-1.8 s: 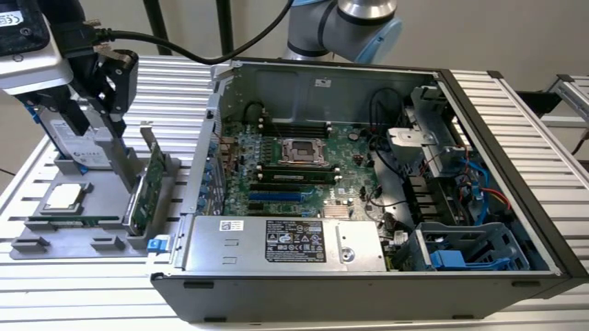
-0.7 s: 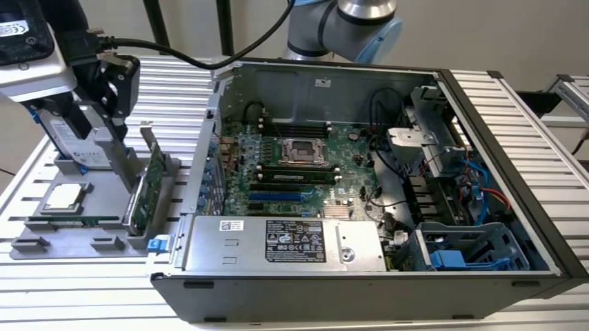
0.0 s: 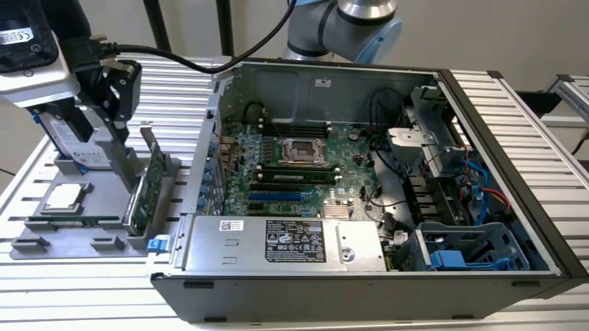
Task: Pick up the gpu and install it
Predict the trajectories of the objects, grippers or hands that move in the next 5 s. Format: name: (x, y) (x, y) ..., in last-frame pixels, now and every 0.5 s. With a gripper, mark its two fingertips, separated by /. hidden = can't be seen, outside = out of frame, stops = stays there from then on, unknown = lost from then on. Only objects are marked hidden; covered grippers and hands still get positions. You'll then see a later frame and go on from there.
gripper: (141, 135)/(66, 131) (143, 137)/(68, 134) (144, 140)/(70, 136) (145, 143)/(72, 139) (146, 145)/(74, 141) (147, 147)/(75, 144) (147, 148)/(76, 145) (147, 149)/(76, 145) (148, 150)/(77, 147) (149, 153)/(79, 150) (150, 156)/(81, 152)

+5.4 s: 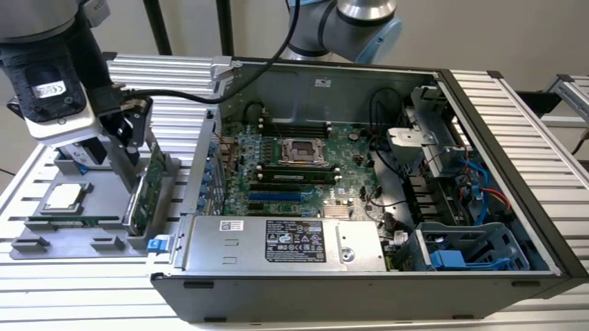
gripper: (151, 158)/(82, 154) (152, 160)/(84, 157) (153, 162)/(85, 158) (154, 163)/(86, 160) (154, 164)/(87, 161) (154, 165)/(88, 162) stops

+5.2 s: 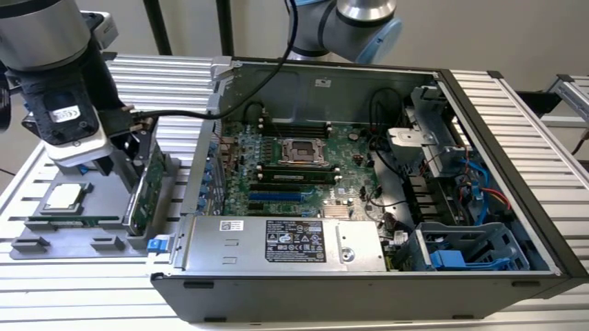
gripper: (156, 169)/(90, 166) (157, 171)/(91, 167) (157, 173)/(93, 169) (158, 175)/(94, 172) (158, 177)/(94, 174) (158, 178)/(95, 175) (157, 180)/(94, 177) stops

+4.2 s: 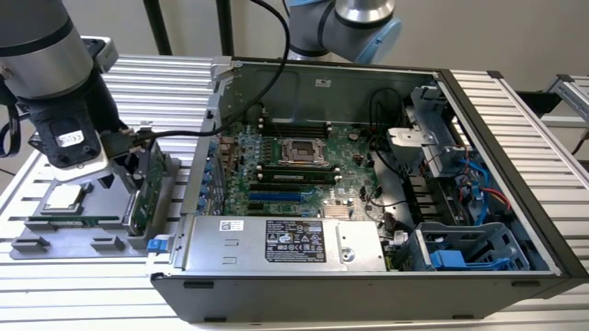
gripper: (155, 182)/(92, 179) (155, 182)/(93, 179) (155, 183)/(93, 180) (156, 184)/(94, 182) (156, 186)/(95, 183) (156, 187)/(95, 184) (156, 188)/(95, 186) (157, 190)/(97, 187) (159, 191)/(99, 188) stops

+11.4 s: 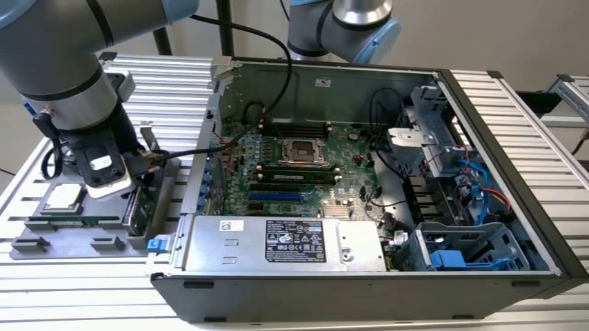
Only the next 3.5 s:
gripper: (167, 193)/(113, 191) (167, 193)/(113, 191) (167, 193)/(113, 191) (153, 195)/(131, 195) (143, 197)/(143, 197) stops

